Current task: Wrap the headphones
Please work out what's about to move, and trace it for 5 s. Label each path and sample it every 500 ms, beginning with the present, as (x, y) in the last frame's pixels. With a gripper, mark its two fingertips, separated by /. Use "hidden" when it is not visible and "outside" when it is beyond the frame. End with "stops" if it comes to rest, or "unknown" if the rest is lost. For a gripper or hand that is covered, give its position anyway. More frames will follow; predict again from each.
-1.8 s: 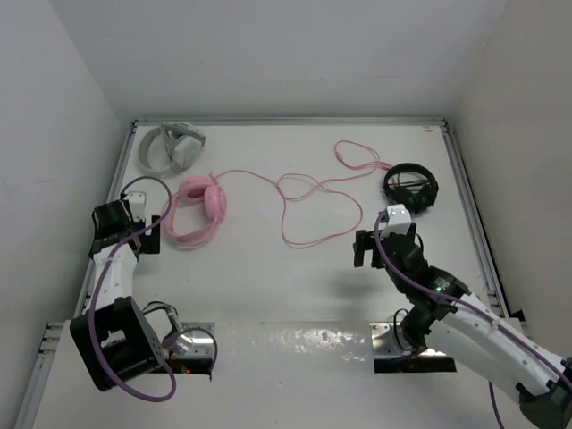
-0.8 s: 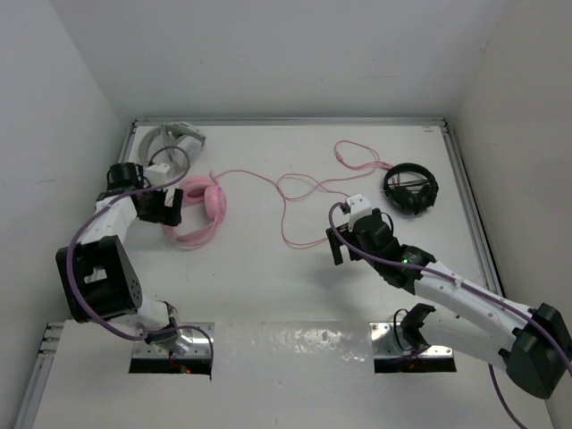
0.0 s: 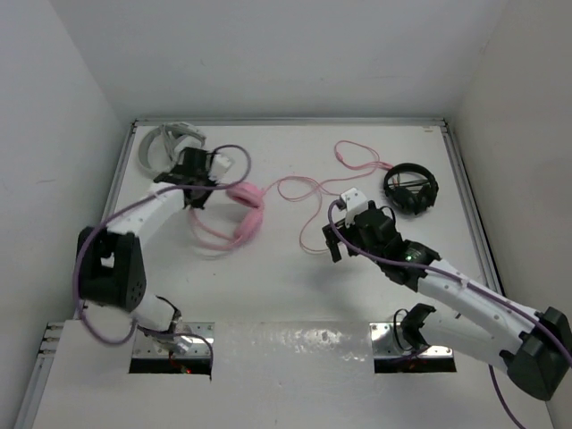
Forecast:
pink headphones with cable: (227, 215) (280, 201) (286, 212) (283, 213) (286, 213) (290, 215) (290, 217) (288, 215) (269, 161) (254, 99) (255, 87)
robot's left gripper: (199, 198)/(199, 198) (253, 172)/(254, 173) (263, 183)/(263, 183) (255, 181)/(266, 197) (255, 174)/(265, 184) (258, 176)/(271, 190) (266, 182)/(281, 200) (267, 189)/(267, 189) (215, 137)/(216, 137) (212, 67)/(213, 68) (212, 72)/(213, 72)
robot's right gripper: (328, 239)/(355, 224) (315, 207)/(344, 188) (298, 209)/(321, 183) (301, 198)/(314, 184) (308, 200)/(322, 189) (308, 208)/(321, 195) (308, 206)/(321, 194) (305, 205)/(318, 192) (323, 170)/(353, 146) (306, 200)/(329, 181) (300, 207)/(322, 190)

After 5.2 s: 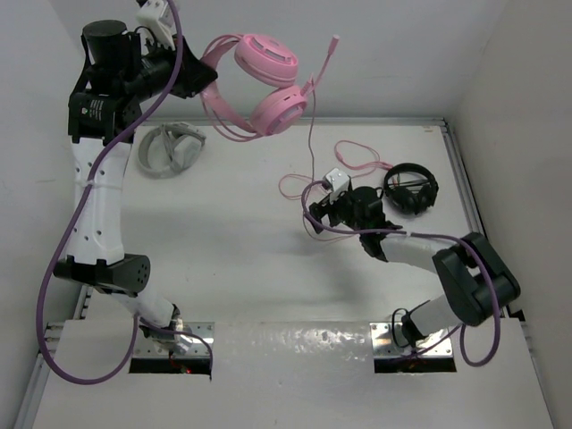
pink headphones with cable: (255, 87) (255, 88) (261, 105) (266, 155) (270, 194) (270, 216) (273, 217) (286, 222) (289, 158) (287, 117) (262, 94)
robot's left gripper: (212, 72)/(213, 72) (212, 73)/(213, 73) (222, 99)/(223, 99) (234, 153)/(234, 153) (239, 165)/(240, 165) (249, 185)/(250, 185) (254, 182)/(255, 183) (271, 189)/(271, 190) (252, 117)/(253, 117) (248, 86)/(249, 87) (220, 71)/(221, 71)
robot's right gripper: (306, 213)/(328, 195) (307, 234)/(327, 212) (279, 228)/(279, 228) (240, 207)/(240, 207) (318, 139)/(318, 139) (343, 125)/(343, 125) (321, 121)/(321, 121) (312, 122)/(312, 122) (296, 167)/(298, 166) (278, 184)/(290, 178) (297, 189)/(297, 189)

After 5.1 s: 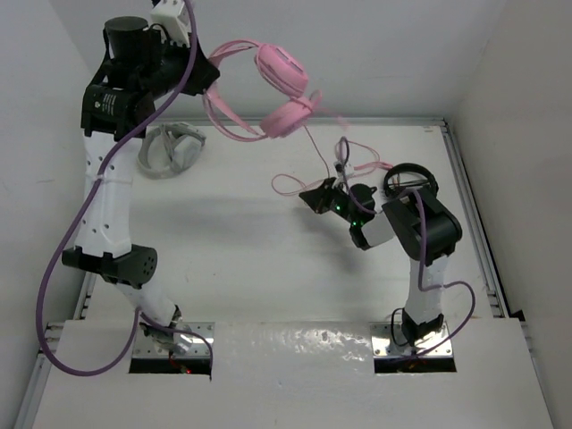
pink headphones with cable: (259, 91) (265, 85) (261, 90) (271, 161) (285, 187) (299, 194) (308, 166) (299, 117) (266, 75) (237, 71) (258, 127)
robot's left gripper: (216, 71)/(217, 71) (224, 71)/(226, 71) (196, 54)/(198, 54) (218, 128)/(218, 128) (254, 153)/(255, 153) (272, 162)/(272, 162) (276, 117)/(277, 118) (250, 75)/(251, 75) (230, 60)/(231, 60) (176, 61)/(177, 61) (203, 123)/(204, 124)
robot's right gripper: (302, 193)/(302, 193) (296, 194)/(296, 194) (264, 229)/(264, 229) (298, 174)/(298, 174) (355, 136)/(355, 136) (330, 132)/(330, 131) (301, 173)/(309, 166) (296, 189)/(308, 181) (308, 192)/(308, 192) (269, 238)/(269, 238) (302, 157)/(302, 157)

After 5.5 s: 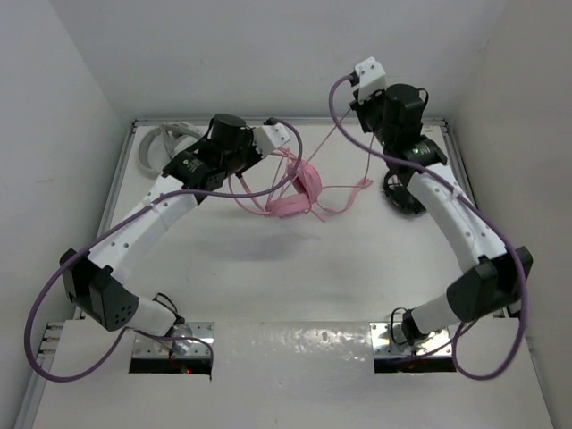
pink headphones with cable: (278, 184) (290, 175) (299, 134) (267, 71) (215, 51) (228, 118) (265, 190) (275, 195) (299, 147) (302, 139) (300, 137)
robot's left gripper: (247, 152)/(248, 153) (271, 137)/(272, 138) (268, 91)/(269, 92) (209, 43)/(210, 43) (163, 42)/(164, 42) (183, 102)/(183, 102) (244, 159)/(244, 160) (256, 156)/(257, 157) (269, 104)/(270, 104) (270, 98)/(271, 99) (268, 97)/(269, 98)
robot's right gripper: (364, 100)/(364, 100) (315, 152)/(319, 149) (281, 183)/(293, 176) (293, 205)/(293, 205) (274, 245)/(274, 245) (306, 192)/(306, 192) (338, 91)/(338, 91) (333, 111)/(333, 111) (288, 172)/(291, 169) (280, 199)/(292, 188) (328, 185)/(353, 179)

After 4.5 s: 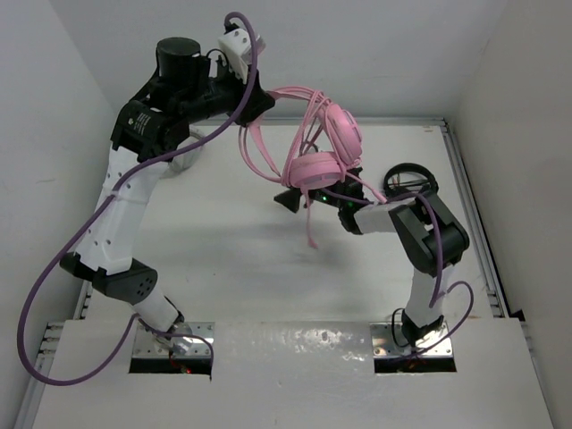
pink headphones with cable: (302, 139) (300, 137) (299, 136) (299, 131) (301, 132) (293, 136) (270, 154) (275, 192) (277, 192) (273, 215) (273, 216)
robot's left gripper: (270, 99)/(271, 100) (268, 97)/(269, 98) (267, 95)/(268, 96) (265, 89)/(266, 90) (270, 90)/(271, 90) (257, 88)/(258, 88) (237, 130)/(238, 130) (247, 167)/(248, 168) (252, 177)/(253, 178) (249, 191)/(250, 191) (249, 186)/(250, 186)
robot's right gripper: (277, 195)/(288, 184) (326, 185)/(350, 178) (344, 190)/(368, 184) (310, 222)/(329, 204) (311, 186)/(312, 185) (280, 228)/(280, 228) (267, 223)/(267, 223) (307, 178)/(307, 178) (299, 148)/(299, 147) (304, 157)/(307, 150) (319, 164)/(329, 155)

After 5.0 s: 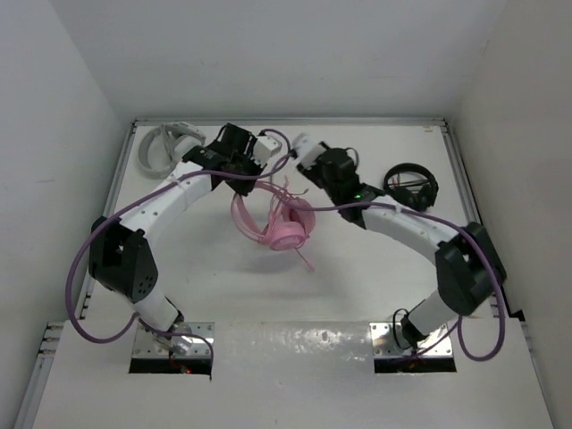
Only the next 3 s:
pink headphones with cable: (273, 216) (276, 201) (283, 165) (282, 157) stops
robot's left gripper: (249, 186)/(250, 186) (251, 174)/(251, 175) (255, 148)/(256, 148) (255, 151)/(259, 151) (229, 138)/(254, 141) (185, 187)/(214, 200) (178, 202)/(207, 211)
robot's right gripper: (319, 164)/(329, 155) (337, 171)/(361, 163) (349, 176)/(375, 170) (348, 188)/(372, 181) (345, 191)/(376, 183) (360, 221)/(392, 220) (371, 231)/(403, 233)

